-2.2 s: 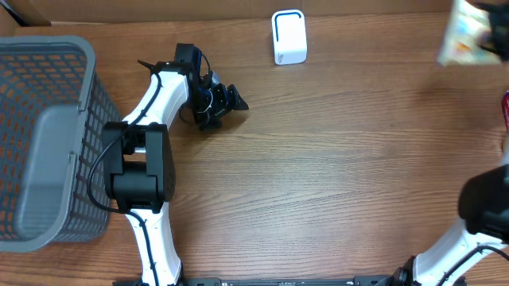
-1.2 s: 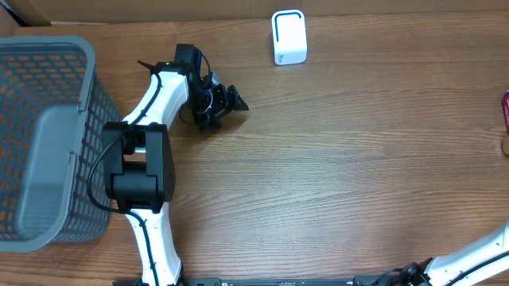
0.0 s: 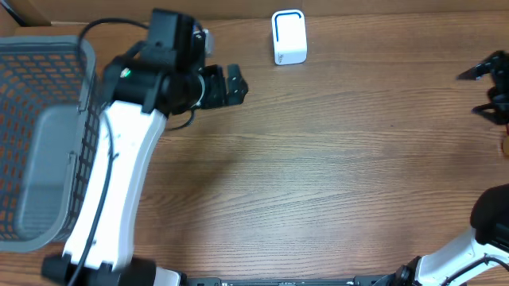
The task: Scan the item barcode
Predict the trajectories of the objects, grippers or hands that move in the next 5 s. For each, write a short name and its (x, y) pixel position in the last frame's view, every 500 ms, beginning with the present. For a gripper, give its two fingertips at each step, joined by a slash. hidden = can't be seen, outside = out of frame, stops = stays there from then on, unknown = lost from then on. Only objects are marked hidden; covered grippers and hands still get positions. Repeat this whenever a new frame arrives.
robot's left gripper: (199, 99)/(241, 90) (175, 139)/(221, 126) (177, 167)/(227, 158) (181, 179)/(231, 168) (198, 168)/(244, 160) (205, 146)/(252, 162) (195, 147)/(241, 164) (204, 144)/(247, 159) (208, 147)/(251, 164) (201, 153)/(244, 171) (206, 151)/(248, 168)
robot's right gripper: (455, 79)/(471, 109) (382, 104)/(406, 123) (369, 141)/(396, 148) (364, 129)/(396, 134) (366, 117)/(399, 118) (366, 117)/(399, 119) (366, 117)/(399, 119) (366, 117)/(399, 119) (366, 117)/(399, 119) (366, 117)/(399, 119) (355, 120)/(387, 121)

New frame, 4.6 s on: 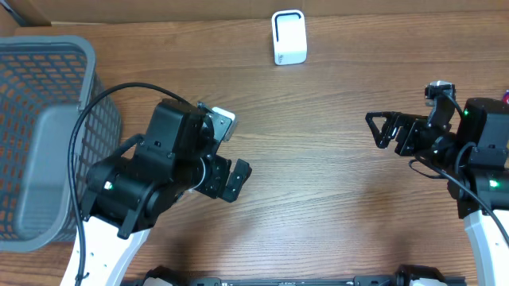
robot's left gripper: (202, 152)/(245, 171) (207, 151)/(249, 168) (212, 151)/(253, 166) (214, 151)/(254, 166) (214, 151)/(254, 166) (214, 151)/(254, 166) (214, 151)/(254, 166) (214, 151)/(254, 166) (214, 151)/(254, 166) (214, 151)/(254, 166) (215, 146)/(255, 162)
robot's right gripper: (366, 117)/(399, 119) (354, 120)/(386, 122) (360, 121)/(397, 115) (362, 151)/(403, 139) (365, 163)/(405, 154) (377, 162)/(419, 158) (385, 160)/(428, 160) stops

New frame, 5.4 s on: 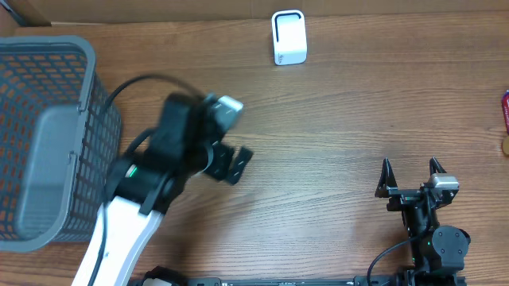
robot's left gripper: (205, 135)/(244, 154) (163, 180)/(206, 190) (162, 166)/(205, 178) (146, 167)/(188, 166) (147, 170)/(188, 166) (146, 169)/(188, 167) (143, 169)/(186, 167) (143, 170)/(185, 167) (136, 172)/(178, 166) stops

